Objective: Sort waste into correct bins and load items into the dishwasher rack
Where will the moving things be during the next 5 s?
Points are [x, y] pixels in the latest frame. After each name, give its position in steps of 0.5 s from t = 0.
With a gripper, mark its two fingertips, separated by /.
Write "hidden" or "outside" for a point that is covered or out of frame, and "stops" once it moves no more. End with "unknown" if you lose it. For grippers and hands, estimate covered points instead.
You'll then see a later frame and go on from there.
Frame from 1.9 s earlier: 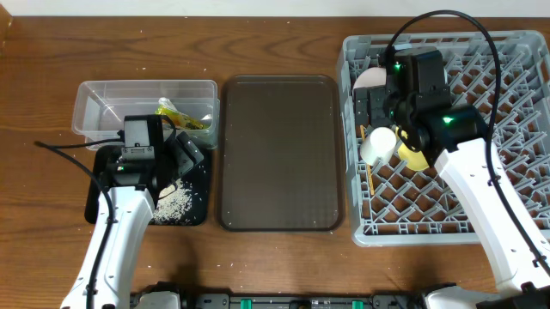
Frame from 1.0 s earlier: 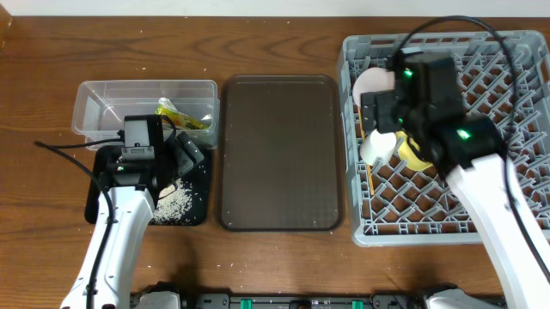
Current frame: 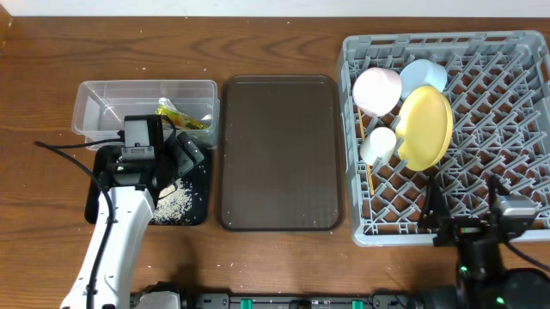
robot's right gripper: [430, 177]/[485, 177] [416, 167]/[463, 167] [409, 170]/[452, 172] [417, 172]/[459, 179] [418, 172]/[461, 179] [418, 172]/[461, 179] [418, 172]/[461, 179] [416, 174]/[463, 177] [416, 174]/[464, 177] [409, 175]/[457, 176] [405, 176]/[453, 175]

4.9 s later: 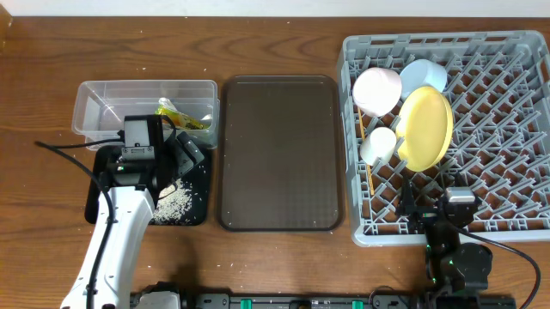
robot's left gripper: [160, 174]/[193, 149] [161, 175]/[193, 150] [145, 177]/[180, 151] [152, 193]/[186, 178] [158, 172]/[195, 167] [158, 175]/[202, 176] [162, 173]/[208, 178] [157, 174]/[204, 177] stops

